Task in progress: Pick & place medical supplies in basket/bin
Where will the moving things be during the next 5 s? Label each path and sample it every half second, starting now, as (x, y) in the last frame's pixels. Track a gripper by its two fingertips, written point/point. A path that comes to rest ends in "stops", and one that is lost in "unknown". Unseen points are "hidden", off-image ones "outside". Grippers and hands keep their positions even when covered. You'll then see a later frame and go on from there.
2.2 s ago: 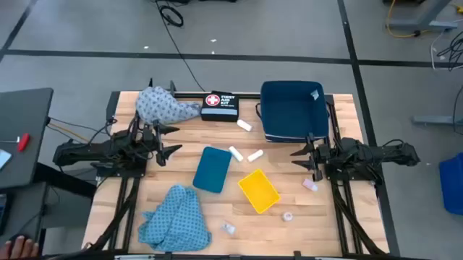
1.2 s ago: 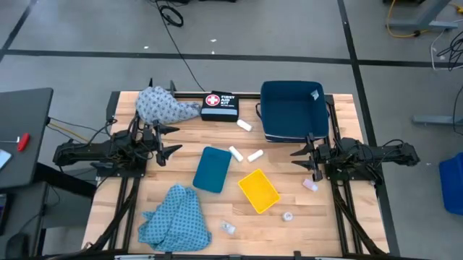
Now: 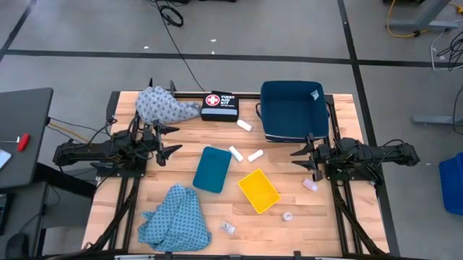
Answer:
robot's left gripper: (180, 130)/(183, 145) (180, 129)/(182, 145) (179, 128)/(181, 142) (184, 137)/(184, 153) (186, 135)/(187, 152) (187, 139)/(186, 156) (187, 143)/(185, 160) stops
robot's right gripper: (291, 162)/(290, 155) (291, 161)/(290, 155) (292, 161)/(290, 155) (287, 154)/(287, 147) (267, 161)/(266, 153) (276, 177)/(277, 163) (303, 188)/(306, 176) (307, 194)/(311, 183) (306, 193)/(310, 185) (304, 195)/(306, 189) (284, 191)/(286, 184)

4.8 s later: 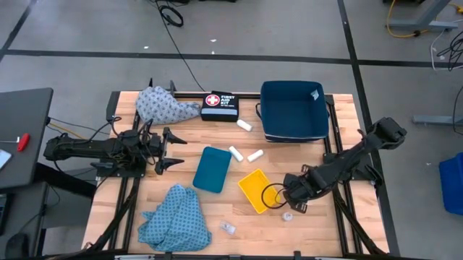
pink pill bottle: hidden (275, 188) (269, 190) (264, 191) stops
robot's right gripper: (296, 194)/(298, 188) (269, 191)/(271, 183) (261, 190)/(262, 184) (258, 195)/(258, 189) (257, 198)/(258, 184) (266, 206)/(267, 193) (284, 227)/(286, 215) (288, 223)/(291, 210) (287, 225)/(289, 212) (285, 222)/(287, 216) (277, 231)/(278, 225)

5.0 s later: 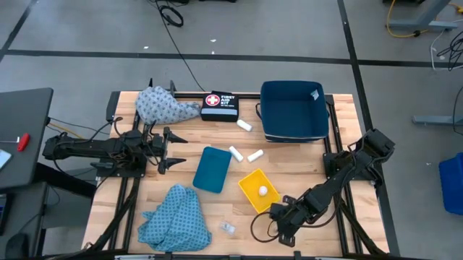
small white-capped bottle: hidden (263, 219) (255, 188) hidden hidden hidden hidden (253, 187) stops
robot's left gripper: (188, 142)/(187, 160) (188, 142)/(187, 160) (188, 142)/(187, 160) (188, 142)/(187, 160) (188, 142)/(187, 160) (192, 150)/(188, 168) (210, 171)/(204, 189) (227, 201)/(218, 219) (227, 219)/(217, 236) (231, 226)/(221, 243) (230, 219)/(224, 236)
robot's right gripper: (277, 231)/(278, 225) (257, 220)/(257, 213) (256, 193)/(258, 186) (257, 191)/(258, 185) (254, 195)/(257, 183) (244, 191)/(247, 179) (240, 192)/(243, 180) (252, 219)/(249, 204) (275, 201)/(272, 189) (273, 198)/(272, 186) (273, 197)/(272, 184)

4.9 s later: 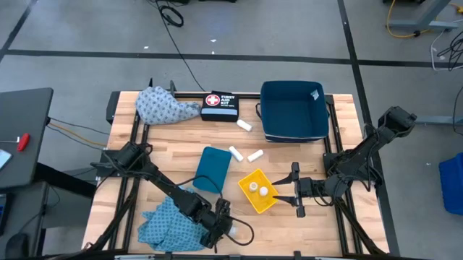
clear bottle with white cap: (229, 229) (231, 227) (238, 226) (247, 220) (255, 205) (259, 194) (260, 183) (260, 181) (260, 181) (260, 181) (263, 177)
robot's left gripper: (231, 220)/(224, 237) (231, 219)/(227, 229) (235, 220)/(233, 228) (246, 213)/(244, 220) (255, 201)/(254, 209) (255, 186)/(255, 194) (257, 176)/(257, 184) (258, 177)/(258, 185) (258, 176)/(257, 188) (247, 163)/(247, 182) (228, 157)/(228, 175)
robot's right gripper: (273, 197)/(272, 185) (273, 196)/(272, 184) (273, 196)/(272, 184) (273, 196)/(272, 184) (271, 198)/(270, 186) (264, 196)/(264, 181) (262, 194)/(262, 179) (260, 187)/(261, 174) (260, 185)/(260, 178) (260, 185)/(260, 178) (262, 181)/(262, 174)

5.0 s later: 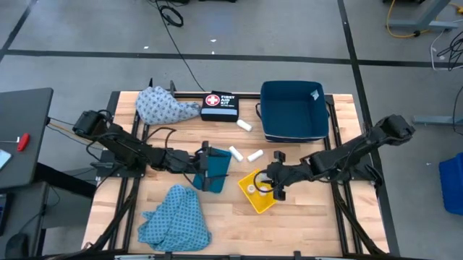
robot's left gripper: (228, 157)/(228, 175) (228, 157)/(228, 175) (227, 155)/(227, 172) (224, 154)/(224, 171) (214, 145)/(216, 162) (203, 142)/(204, 158) stops
robot's right gripper: (262, 181)/(262, 174) (261, 186)/(261, 179) (258, 187)/(258, 178) (256, 186)/(256, 173) (258, 165)/(257, 154) (259, 156)/(258, 145) (260, 159)/(257, 149) (262, 161)/(259, 151) (256, 161)/(253, 151) (254, 162)/(251, 152) (238, 166)/(236, 155)

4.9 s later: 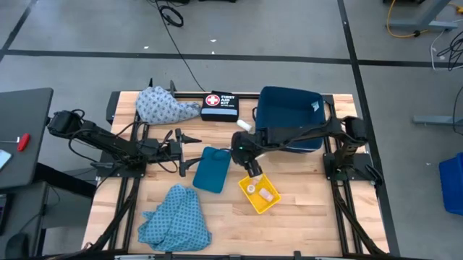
white gauze roll: hidden (236, 154) (236, 154) (236, 154) hidden hidden hidden hidden (215, 167) (215, 170) (215, 171)
robot's right gripper: (241, 165)/(237, 155) (236, 159)/(236, 149) (236, 160)/(238, 151) (236, 160)/(238, 151) (237, 160)/(238, 154) (240, 153)/(240, 152) (232, 147)/(232, 145) (221, 168)/(221, 166) (220, 171)/(219, 163) (231, 167)/(229, 156) (247, 162)/(245, 152)

